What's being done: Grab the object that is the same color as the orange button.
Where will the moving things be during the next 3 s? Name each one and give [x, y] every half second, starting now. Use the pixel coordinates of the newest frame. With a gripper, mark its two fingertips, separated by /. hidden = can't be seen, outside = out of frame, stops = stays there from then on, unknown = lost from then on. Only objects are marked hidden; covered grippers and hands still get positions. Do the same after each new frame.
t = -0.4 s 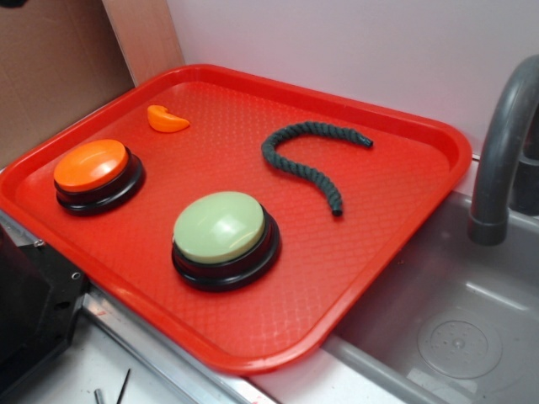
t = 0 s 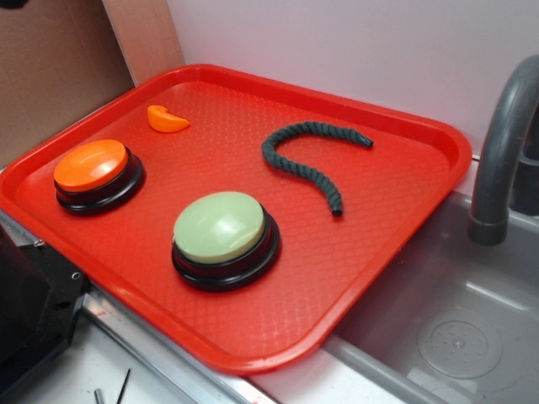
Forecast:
robot's right gripper: outside/[19, 5] outside/[33, 19] [23, 81]/[90, 62] [85, 102]/[141, 79] [136, 114]/[185, 93] [152, 124]/[190, 112] [147, 116]/[175, 108]

